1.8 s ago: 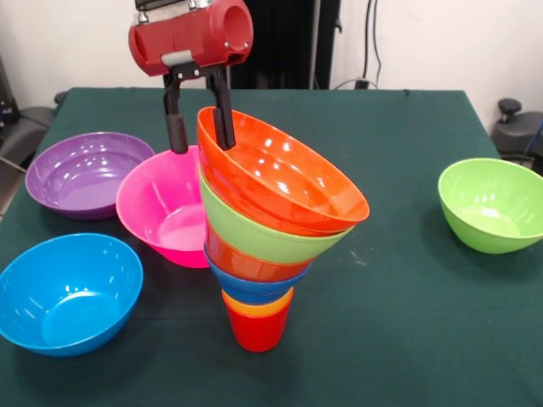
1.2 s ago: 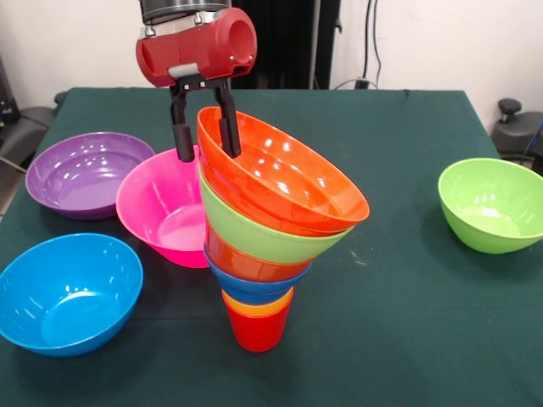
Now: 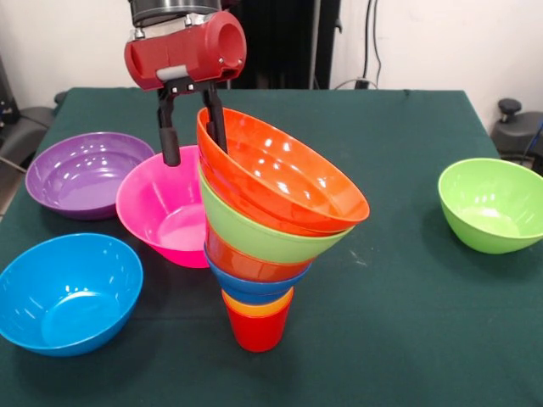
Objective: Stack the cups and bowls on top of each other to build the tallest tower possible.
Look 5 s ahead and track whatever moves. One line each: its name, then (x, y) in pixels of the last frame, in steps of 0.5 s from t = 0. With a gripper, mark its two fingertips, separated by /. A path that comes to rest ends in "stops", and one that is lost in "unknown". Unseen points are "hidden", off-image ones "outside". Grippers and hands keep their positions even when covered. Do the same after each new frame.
gripper: (215, 162)/(181, 165) (219, 171)/(187, 173) (232, 184)/(200, 185) (236, 188)/(204, 189) (230, 188)/(199, 189) (229, 188)/(198, 189) (223, 179)/(190, 180) (211, 164)/(178, 166) (207, 157)/(174, 159) (203, 136)/(171, 135) (192, 117)/(161, 116)

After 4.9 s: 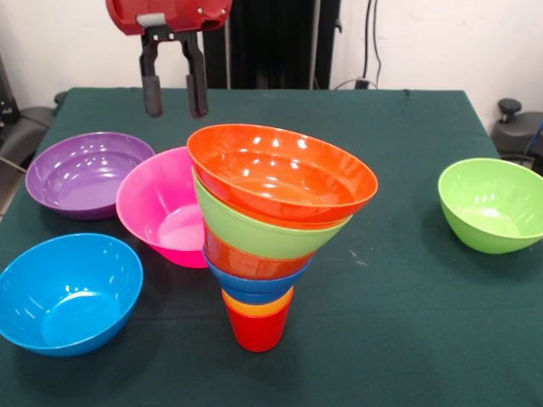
gripper: (195, 118)/(163, 117) (140, 107)/(112, 107) (74, 101)/(52, 101) (90, 120)/(66, 118) (110, 143)/(84, 141) (125, 164)/(98, 163) (146, 180)/(119, 180) (153, 185)/(127, 184) (154, 188)/(128, 186) (159, 194)/(135, 191) (162, 196)/(138, 193)

